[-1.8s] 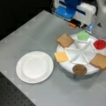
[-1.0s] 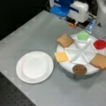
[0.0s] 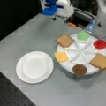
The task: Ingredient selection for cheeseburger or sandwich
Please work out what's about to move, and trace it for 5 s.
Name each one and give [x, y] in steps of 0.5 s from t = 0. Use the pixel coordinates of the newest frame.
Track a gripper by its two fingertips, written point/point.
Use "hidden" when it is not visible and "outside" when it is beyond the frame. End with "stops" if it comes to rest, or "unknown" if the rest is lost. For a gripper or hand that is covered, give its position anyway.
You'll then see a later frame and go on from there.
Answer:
gripper: [56, 20]/[66, 23] [56, 26]/[64, 24] [59, 31]/[66, 27] [58, 34]/[65, 30] [57, 37]/[64, 33] [56, 38]/[63, 34] [58, 38]/[64, 33] [59, 39]/[66, 34] [60, 40]/[66, 35] [61, 41]/[66, 35] [61, 40]/[67, 34]

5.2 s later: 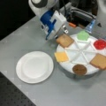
bread slice: [65, 41] [65, 40] [65, 39] [62, 33] [53, 35] [43, 37] [39, 45] [35, 53] [32, 61] [32, 65] [33, 67]
gripper: [61, 40]/[67, 34] [62, 39]/[66, 35] [64, 37]/[65, 36] [61, 31]/[62, 30] [49, 22]/[50, 21] [42, 34]/[43, 34] [34, 43]/[35, 43] [33, 51]/[34, 51] [31, 57]/[32, 57] [31, 63]/[32, 63] [32, 63]/[33, 63]

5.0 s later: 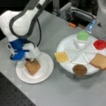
bread slice: [33, 67] [34, 65] [36, 66] [36, 66] [36, 66] [37, 68] stops
gripper: [32, 63]/[33, 63] [33, 62]/[34, 62] [35, 62]/[36, 62] [35, 62]/[36, 62] [34, 62]/[37, 62] [30, 61]/[38, 61] [28, 56]/[35, 56] [27, 50]/[35, 50] [36, 39]/[45, 42] [59, 37]/[69, 43] [77, 34]/[90, 40]

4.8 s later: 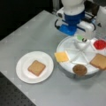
bread slice: [100, 62] [100, 62] [100, 62] [100, 62] [100, 62] [100, 62] [100, 62] [100, 62] [100, 61] [100, 58] [101, 52]
brown burger patty: [80, 70] [80, 70] [80, 70] [80, 70] [80, 70] [80, 70] [80, 70] [80, 70] [80, 70] [85, 68] [92, 66]
yellow cheese slice: [62, 57] [62, 57] [62, 57] [62, 57] [62, 57] [62, 57] [62, 57] [62, 57] [62, 57] [65, 60] [71, 64]
gripper: [72, 34]/[84, 40] [80, 35]/[94, 41] [76, 40]/[90, 46] [75, 43]/[88, 49] [76, 43]/[89, 50] [76, 45]/[88, 51] [76, 46]/[88, 53] [75, 48]/[88, 55] [75, 48]/[87, 54] [73, 50]/[87, 54] [73, 52]/[87, 52]

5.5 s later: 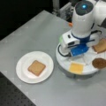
green lettuce leaf: [65, 40] [63, 42] [64, 42] [64, 41] stops
bread slice: [101, 46] [99, 43] [100, 44] [101, 45] stops
brown burger patty: [100, 63] [101, 61] [101, 62] [101, 62] stops
yellow cheese slice: [76, 68] [80, 69] [79, 69] [78, 69] stops
gripper: [72, 53]/[86, 50] [72, 54]/[85, 49] [72, 53]/[85, 49] [73, 46]/[88, 44] [75, 41]/[90, 40] [71, 26]/[85, 31] [63, 21]/[75, 26] [59, 21]/[70, 26] [57, 24]/[67, 26] [57, 30]/[66, 29] [59, 34]/[67, 32]

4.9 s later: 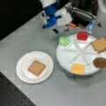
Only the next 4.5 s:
gripper: [58, 33]/[67, 32] [59, 36]/[67, 34] [60, 37]/[67, 34] [61, 37]/[68, 34] [60, 39]/[68, 35] [59, 40]/[66, 36] [59, 40]/[66, 37] [59, 40]/[66, 37] [59, 40]/[66, 37] [62, 40]/[64, 39]

